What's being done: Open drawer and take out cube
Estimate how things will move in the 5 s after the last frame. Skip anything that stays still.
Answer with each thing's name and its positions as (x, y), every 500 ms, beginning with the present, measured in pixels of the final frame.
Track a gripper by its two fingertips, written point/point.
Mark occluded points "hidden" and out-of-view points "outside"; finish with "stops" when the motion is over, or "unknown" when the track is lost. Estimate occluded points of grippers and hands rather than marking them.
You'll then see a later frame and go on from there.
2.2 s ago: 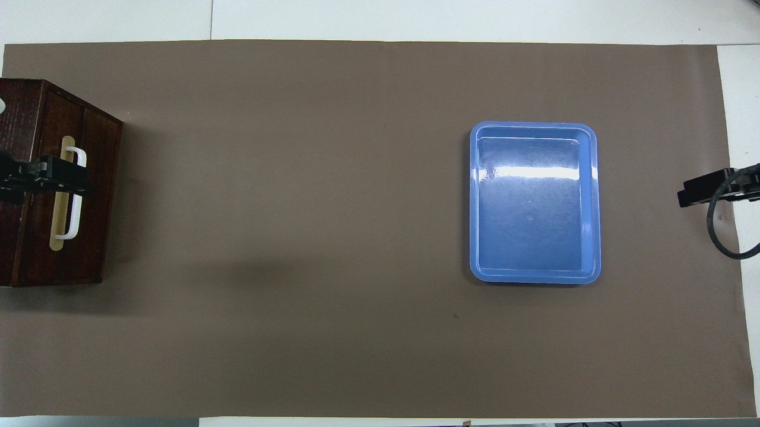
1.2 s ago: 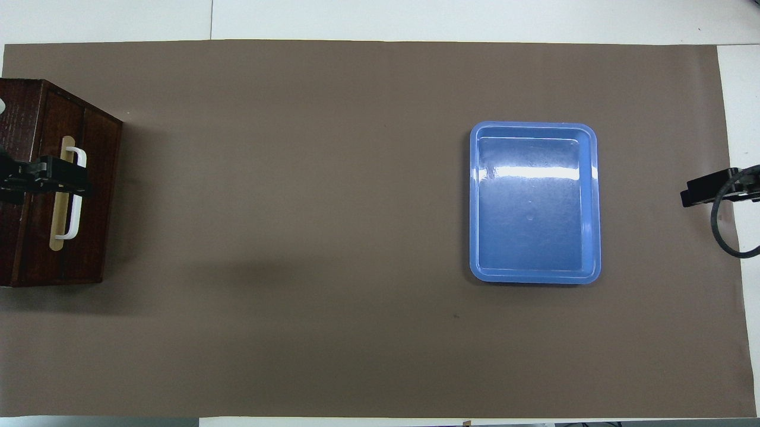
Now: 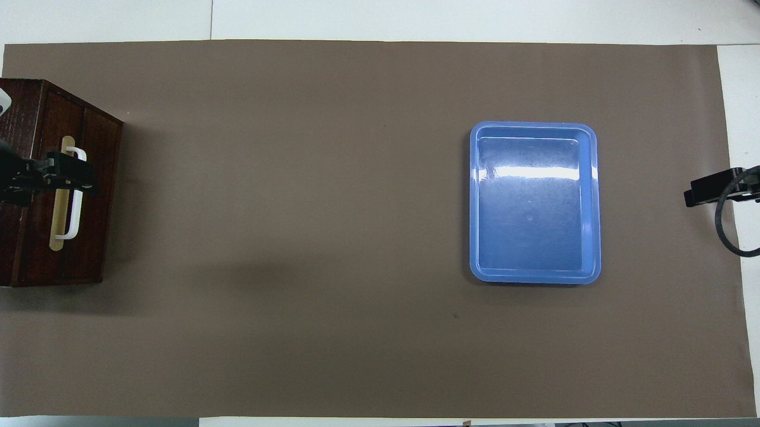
wooden drawer with white handle: (24, 189) (24, 189) (24, 189) (24, 189) (24, 189) (24, 189) (24, 189) (24, 189) (24, 189) (26, 189) (42, 189)
robot's left gripper: (90, 187)/(26, 198) (103, 187)/(39, 196) (133, 181)/(66, 177) (151, 177)/(91, 165) (139, 180)/(81, 171) (119, 181)/(60, 172) (117, 183)/(59, 173) (128, 183)/(73, 175) (128, 185)/(74, 178) (133, 184)/(78, 177) (155, 183)/(101, 177)
robot's right gripper: (755, 193)/(690, 198) (757, 194)/(692, 198) outside/(699, 198) outside/(700, 198) outside/(710, 198) stops

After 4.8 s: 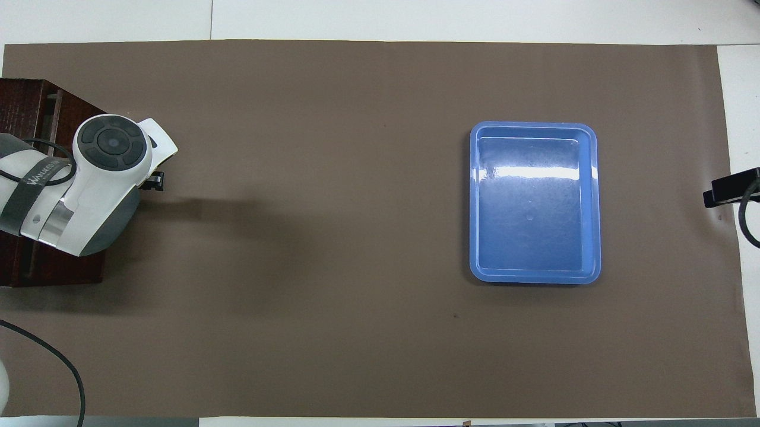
wooden drawer with white handle: (32, 189) (53, 189) (65, 189) (72, 189) (80, 190) stops
robot's left gripper: (142, 183)/(88, 177) (168, 183)/(116, 177) (181, 184)/(130, 178) (189, 186)/(138, 180) (195, 186)/(145, 181) (199, 187)/(148, 182) (182, 175)/(126, 169) (164, 154)/(103, 160) (109, 128)/(70, 170) (65, 134)/(53, 185) (67, 161)/(53, 211)

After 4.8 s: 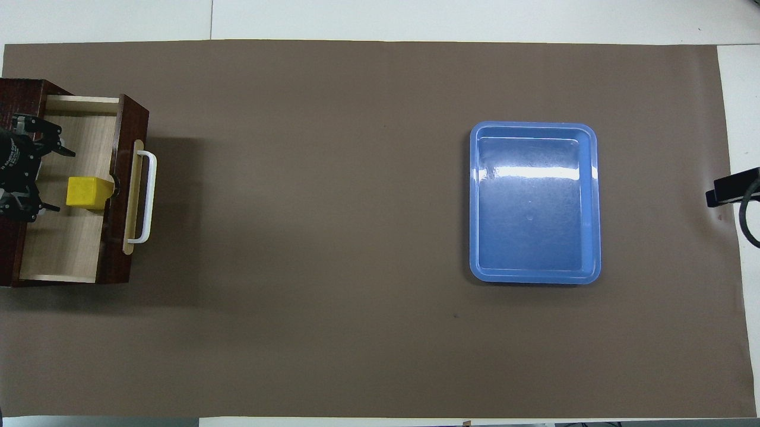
yellow cube: (88, 192) (88, 192) (88, 192) (88, 193) (88, 196) (88, 196) (70, 169) (135, 154) (205, 155) (265, 160) (288, 164)
robot's left gripper: (66, 155)/(52, 206) (59, 165)/(49, 215) (70, 173)/(61, 222) (76, 174)/(70, 222) (79, 182)/(75, 214) (80, 182)/(77, 210) (60, 154)/(56, 186) (128, 137)/(122, 169) (192, 140)/(191, 172) (250, 147)/(254, 179) (271, 151)/(277, 181)
robot's right gripper: outside/(713, 198) outside/(711, 198) outside/(711, 198) outside/(711, 198) outside/(711, 198) outside/(711, 198) outside/(708, 195) (719, 206)/(662, 186) (582, 220)/(540, 179) (452, 208)/(430, 158) (395, 204)/(381, 152)

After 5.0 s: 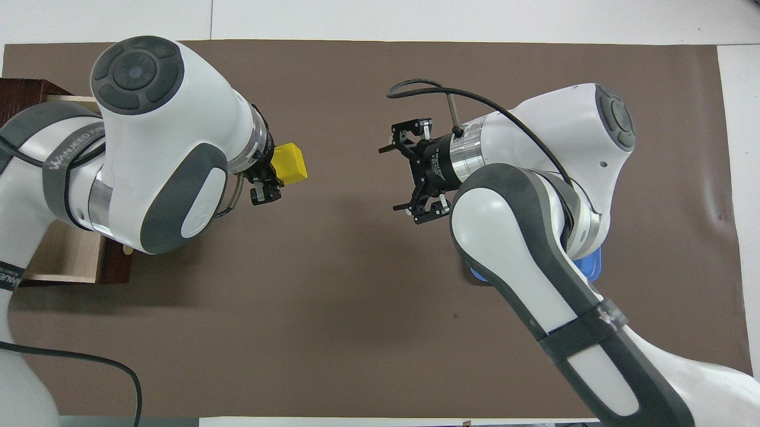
yellow cube: (287, 164) (298, 166) (302, 168) (305, 169) (307, 170) (308, 172) (310, 174) (310, 174) (309, 175) (318, 164) (381, 126)
robot's left gripper: (271, 151)/(276, 181) (280, 154)/(286, 184) (285, 156)/(292, 186) (288, 158)/(295, 187) (288, 158)/(295, 187) (290, 159)/(296, 189) (292, 163)/(299, 192) (292, 163)/(298, 192) (292, 162)/(298, 192) (282, 142)/(295, 193) (261, 145)/(272, 194)
robot's right gripper: (398, 204)/(384, 152) (348, 189)/(339, 138) (331, 183)/(322, 133) (321, 199)/(309, 149) (325, 200)/(312, 150) (319, 205)/(305, 156) (314, 191)/(307, 161) (314, 191)/(306, 160) (314, 190)/(306, 160) (314, 190)/(306, 160) (383, 143)/(382, 112)

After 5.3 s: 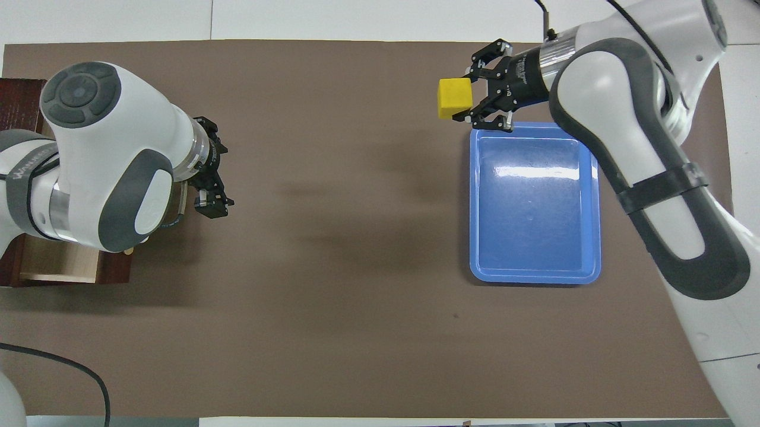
wooden drawer with white handle: (83, 190) (83, 190) (83, 190) (79, 190) (55, 187) (24, 187) stops
yellow cube: (455, 98) (498, 107) (506, 127) (500, 141) (495, 145) (494, 144) (490, 140) stops
robot's left gripper: (221, 152)/(228, 199) (174, 159)/(177, 206) (152, 160)/(154, 207) (135, 159)/(135, 206) (106, 154)/(106, 202) (59, 154)/(59, 203) (74, 153)/(72, 202) (104, 147)/(89, 198) (107, 158)/(66, 201) (95, 181)/(36, 207) (99, 198)/(35, 211)
robot's right gripper: (454, 116)/(455, 85) (497, 123)/(496, 95) (505, 142)/(504, 116) (499, 155)/(497, 130) (495, 157)/(493, 133) (493, 158)/(491, 134) (486, 167)/(482, 128) (489, 163)/(485, 122) (540, 163)/(527, 116) (677, 176)/(631, 142) outside/(697, 183)

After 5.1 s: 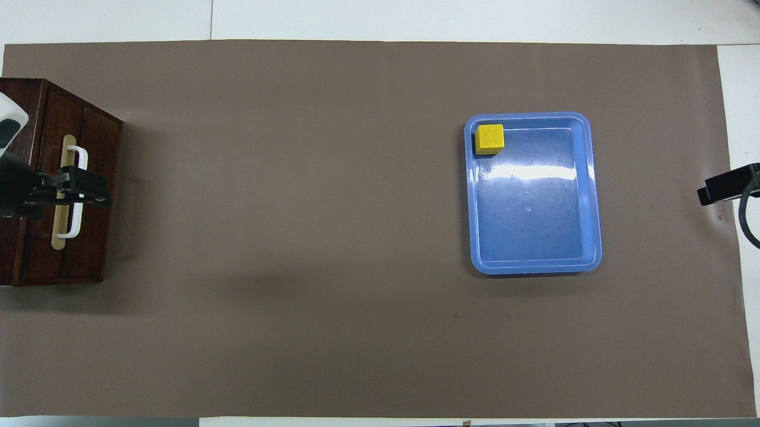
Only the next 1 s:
robot's left gripper: (102, 199)/(38, 211) (123, 199)/(59, 207) (120, 203)/(56, 204)
robot's right gripper: outside/(704, 193) outside/(708, 216) outside/(707, 204)

